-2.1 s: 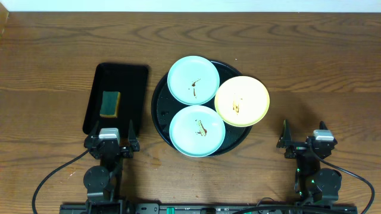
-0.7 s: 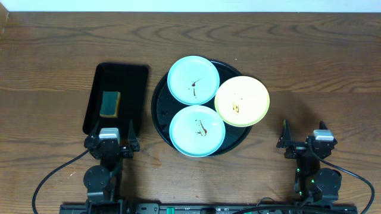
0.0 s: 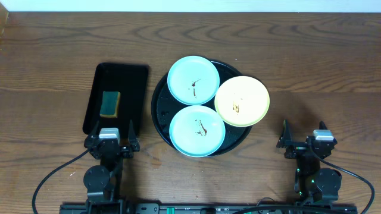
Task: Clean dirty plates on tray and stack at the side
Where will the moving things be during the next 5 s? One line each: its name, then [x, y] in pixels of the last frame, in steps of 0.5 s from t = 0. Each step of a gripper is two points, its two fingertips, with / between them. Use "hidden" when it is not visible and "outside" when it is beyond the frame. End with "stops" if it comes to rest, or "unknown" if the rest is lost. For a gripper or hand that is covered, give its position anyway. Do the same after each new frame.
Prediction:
robot's left gripper: [101, 122]/[131, 122] [101, 123]/[131, 122] [105, 130]/[132, 128] [104, 128]/[132, 125] [102, 118]/[131, 114] [102, 113]/[130, 109] [90, 93]/[117, 90] [100, 98]/[121, 98] [100, 102]/[120, 102] [105, 105]/[118, 105] [111, 105]/[112, 105]
robot's right gripper: [286, 120]/[320, 122] [286, 120]/[320, 123] [286, 124]/[318, 126] [284, 116]/[316, 118] [277, 113]/[308, 115] [272, 105]/[301, 106] stops

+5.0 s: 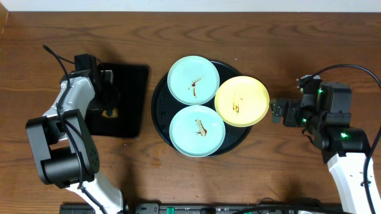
green and yellow sponge: [111, 104] [124, 103] [136, 103] [142, 103] [145, 100] [146, 96] [146, 92] [143, 95] [147, 93] [168, 89] [209, 85]
black rectangular tray: [116, 100] [116, 100] [116, 100] [122, 100] [126, 100] [129, 100] [132, 100] stops
round black tray: [203, 107] [203, 107] [203, 107] [203, 107] [205, 107] [209, 108] [212, 108] stops
yellow plate: [242, 101] [242, 101] [242, 101] [242, 101] [244, 101] [247, 102] [251, 103] [251, 103] [251, 103] [249, 106] [245, 109]
light blue plate: [197, 131] [197, 131] [197, 131] [197, 131] [199, 131] [202, 131] [205, 131] stops
light blue plate: [193, 80] [193, 80] [193, 80] [193, 80] [196, 80] [199, 81] [203, 81] stops
robot's left gripper: [111, 105]/[112, 105] [126, 104]/[127, 104] [137, 104]/[138, 104] [147, 104]/[148, 104] [155, 103]/[156, 103] [156, 103]/[157, 103] [145, 91]/[146, 92] [141, 94]/[142, 94] [144, 94]/[146, 94] [165, 87]/[166, 87] [209, 82]/[210, 82]
robot's right gripper: [271, 102]/[300, 104] [274, 103]/[304, 105] [275, 103]/[305, 105] [275, 103]/[305, 105] [274, 103]/[305, 105] [274, 104]/[305, 106] [273, 101]/[300, 103] [272, 105]/[295, 106] [273, 107]/[281, 108] [274, 109]/[274, 109] [274, 107]/[274, 107]

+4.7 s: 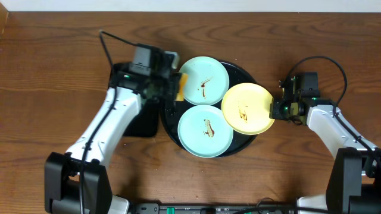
green and yellow sponge: [180, 87] [227, 83] [240, 99] [247, 112] [230, 108] [239, 115] [226, 103] [218, 97] stops
yellow plate: [248, 109] [242, 109] [240, 111] [241, 112] [236, 112] [236, 114] [233, 105] [230, 101] [229, 101] stops
robot's left gripper: [180, 86]/[181, 86] [224, 83]/[225, 83] [239, 99]/[240, 99] [246, 113]/[247, 113] [229, 109]/[229, 109] [237, 114]/[238, 114] [228, 114]/[229, 114] [223, 101]/[224, 101] [219, 104]/[220, 104] [219, 104]/[220, 104] [205, 97]/[206, 97]
robot's right gripper: [274, 109]/[274, 109] [269, 109]/[269, 109] [267, 110]/[267, 110] [268, 111]/[268, 111] [269, 112]/[269, 112] [268, 112]/[270, 112] [268, 112]/[271, 112] [266, 112]/[273, 113] [255, 98]/[266, 100] [249, 104]/[251, 104] [251, 105]/[251, 105]

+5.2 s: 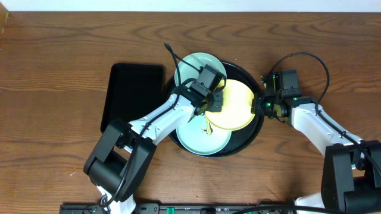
green and yellow sponge: [214, 97] [229, 107] [215, 90] [185, 87] [156, 88] [149, 90] [143, 93] [139, 96] [138, 100] [140, 103] [141, 106]
yellow plate: [229, 105] [233, 106] [246, 99] [255, 92] [263, 86] [276, 88] [288, 91] [294, 98] [295, 108] stops
robot's left gripper: [214, 100]/[215, 100] [228, 107]/[229, 107] [214, 89]/[215, 90] [176, 87]/[177, 87] [154, 89]/[155, 88] [154, 89]/[155, 88] [139, 91]/[141, 91] [137, 99]/[138, 99] [136, 99]/[137, 99] [139, 105]/[140, 105] [140, 103]/[141, 103]
robot's right gripper: [253, 104]/[253, 104] [258, 105]/[258, 105] [272, 96]/[272, 96] [289, 86]/[289, 86] [280, 79]/[280, 79] [282, 79]/[282, 79] [313, 91]/[313, 91] [330, 108]/[330, 108] [318, 109]/[333, 116] [273, 93]/[287, 95] [231, 111]/[242, 108]

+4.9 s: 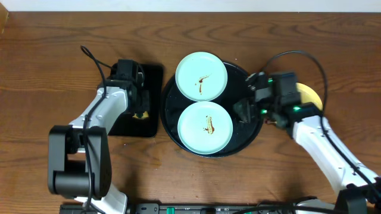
green and yellow sponge: [141, 106] [142, 105] [140, 93] [134, 76] [133, 74] [155, 81] [197, 99] [218, 118] [212, 121] [200, 114] [184, 105]
light blue plate: [205, 128] [205, 128] [205, 128] [206, 128] [207, 128] [207, 128] [207, 128] [207, 128] [207, 128] [208, 128] [220, 120]
robot's left gripper: [140, 106]/[141, 106] [140, 103]/[141, 103] [141, 103]/[142, 103] [132, 75]/[133, 75] [130, 74]/[131, 74] [148, 82]/[149, 82] [198, 100]/[199, 100] [218, 118]/[219, 118] [210, 122]/[211, 122] [194, 116]/[195, 116] [182, 104]/[183, 104]
robot's right gripper: [235, 107]/[246, 104] [227, 121]/[238, 118] [230, 123]/[230, 123] [230, 123]/[230, 123] [231, 123]/[231, 123] [231, 123]/[231, 123] [231, 123]/[231, 123] [232, 123]/[232, 123] [232, 123]/[232, 123] [233, 123]/[233, 123] [244, 113]/[244, 113]

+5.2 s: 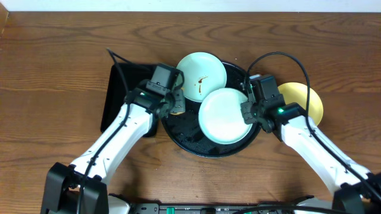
light blue plate: [226, 116] [232, 95] [240, 87] [255, 80] [285, 89] [301, 103] [295, 106] stops
light blue plate: [201, 77] [201, 77] [201, 77] [201, 77] [201, 77] [201, 77] [201, 77] [201, 77] [202, 77] [204, 81] [204, 95]
robot's right gripper: [251, 105]/[251, 105] [251, 81]/[251, 81] [261, 76]/[261, 76] [281, 75]/[281, 75] [325, 91]/[325, 91] [329, 106]/[334, 108] [292, 92]/[303, 96] [249, 66]/[263, 63] [224, 74]/[238, 71] [225, 82]/[228, 82] [229, 98]/[229, 98]

